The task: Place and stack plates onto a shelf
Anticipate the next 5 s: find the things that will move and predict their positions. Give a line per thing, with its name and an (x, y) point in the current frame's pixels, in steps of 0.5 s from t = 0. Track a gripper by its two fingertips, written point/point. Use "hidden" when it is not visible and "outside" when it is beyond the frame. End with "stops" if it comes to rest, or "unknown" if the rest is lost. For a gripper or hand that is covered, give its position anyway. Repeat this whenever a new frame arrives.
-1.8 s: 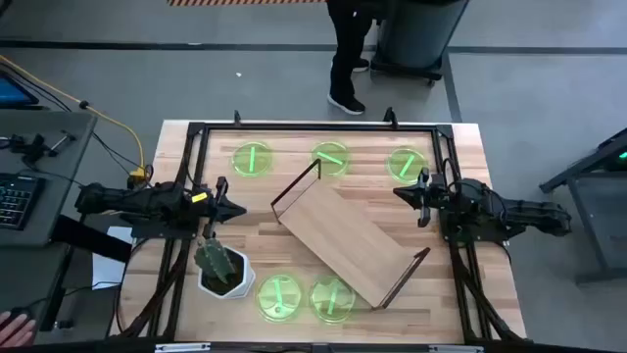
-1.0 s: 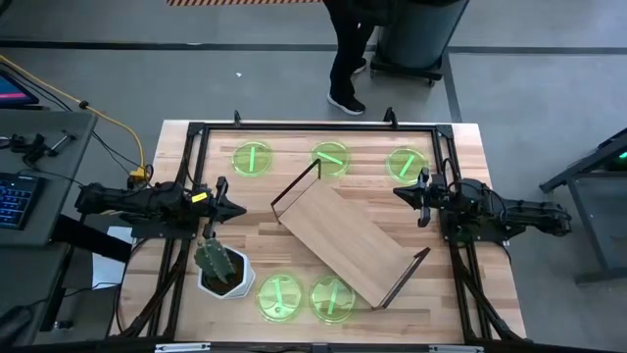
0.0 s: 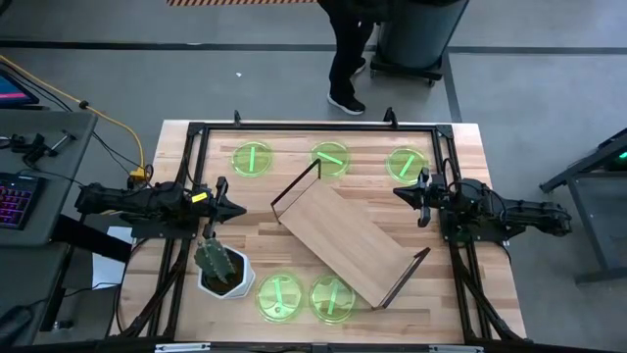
green translucent plate: (407, 166) (407, 166) (407, 166) (407, 166) (407, 166) (407, 166) (407, 166) (407, 166) (398, 179) (383, 200) (368, 222)
robot's right gripper: (394, 191)/(394, 191) (394, 191)/(394, 191) (394, 191)/(394, 191) (407, 163)/(407, 163) (407, 138)/(407, 139) (401, 183)/(408, 188) (410, 177)/(414, 185) (416, 176)/(419, 183) (417, 179)/(417, 179) (402, 149)/(402, 149) (384, 201)/(384, 201)

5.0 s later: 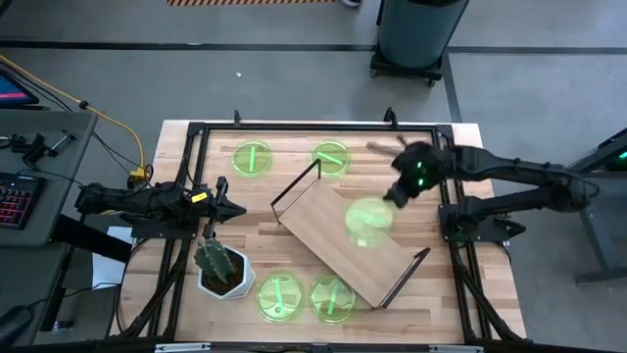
green translucent plate: (368, 222) (370, 238) (372, 255) stops
robot's left gripper: (246, 212)/(246, 212) (246, 212)/(246, 212) (246, 212)/(246, 212) (246, 212)/(246, 212) (246, 212)/(246, 212) (246, 212)/(246, 212) (233, 175)/(233, 175) (238, 149)/(244, 152) (222, 169)/(233, 166) (226, 165)/(236, 161) (229, 163)/(237, 158)
robot's right gripper: (384, 201)/(384, 201) (380, 233)/(380, 233) (382, 236)/(382, 236) (381, 238)/(383, 235) (386, 217)/(391, 210) (360, 167)/(365, 166) (358, 156)/(362, 154) (361, 152)/(366, 149) (365, 161)/(370, 158) stops

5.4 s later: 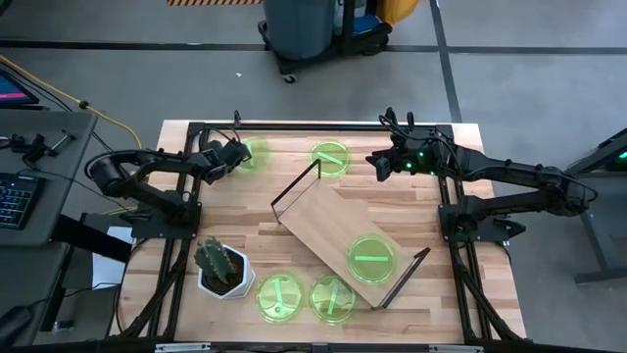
green translucent plate: (250, 156) (255, 135) (291, 104) (332, 188) (341, 228) (331, 230) (325, 225) (328, 224) stops
robot's left gripper: (232, 161)/(233, 160) (233, 133)/(233, 133) (267, 97)/(267, 97) (326, 175)/(326, 175) (324, 214)/(324, 214) (309, 220)/(309, 220) (304, 214)/(304, 214) (301, 213)/(306, 214) (310, 211)/(319, 216) (306, 157)/(313, 165) (294, 146)/(296, 151)

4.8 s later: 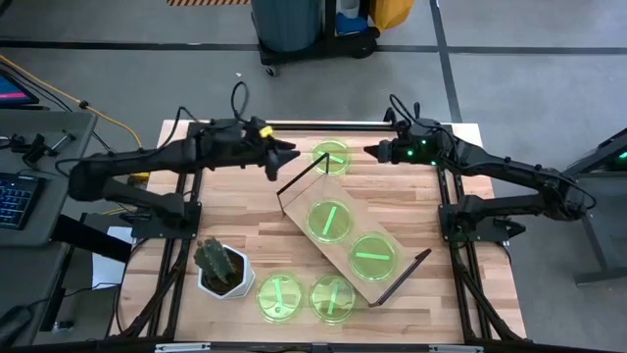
robot's left gripper: (296, 146)/(300, 152) (291, 143)/(293, 147) (291, 142)/(293, 147) (291, 142)/(293, 147) (291, 142)/(293, 147) (291, 142)/(293, 146) (290, 139)/(293, 143) stops
robot's right gripper: (365, 148)/(369, 148) (356, 153)/(363, 155) (346, 150)/(352, 152) (345, 153)/(351, 156) (350, 156)/(350, 156) (371, 138)/(371, 138) (350, 153)/(353, 153) (349, 144)/(357, 145) (357, 142)/(365, 143) (352, 150)/(360, 151) (357, 159)/(359, 159)

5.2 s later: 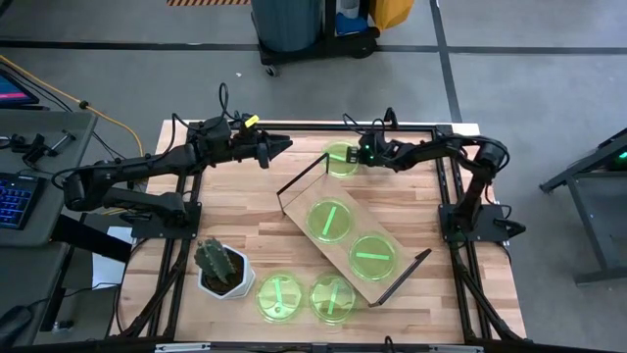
green translucent plate: (340, 160) (348, 165) (347, 167) (347, 167) (347, 167) (347, 167) (347, 167) (347, 166) (346, 165) (360, 161) (363, 161)
robot's right gripper: (359, 161)/(359, 161) (366, 155)/(366, 155) (379, 161)/(379, 161) (376, 156)/(376, 156) (375, 156)/(375, 156) (375, 155)/(375, 155) (372, 157)/(377, 159) (359, 159)/(368, 161) (362, 161)/(366, 162) (379, 151)/(379, 151) (389, 155)/(389, 155)

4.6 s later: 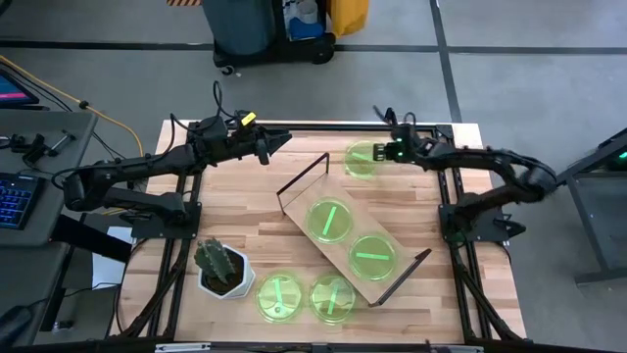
green translucent plate: (363, 160) (363, 162) (363, 162) (362, 162) (354, 164) (349, 156) (349, 170) (346, 195) (339, 206) (332, 217) (329, 221)
robot's right gripper: (383, 150)/(383, 150) (390, 156)/(390, 156) (380, 151)/(388, 153) (371, 157)/(380, 158) (371, 161)/(371, 161) (368, 146)/(368, 146) (369, 159)/(369, 159) (360, 189)/(360, 189) (348, 197)/(348, 197) (343, 201)/(343, 201) (340, 205)/(345, 201)

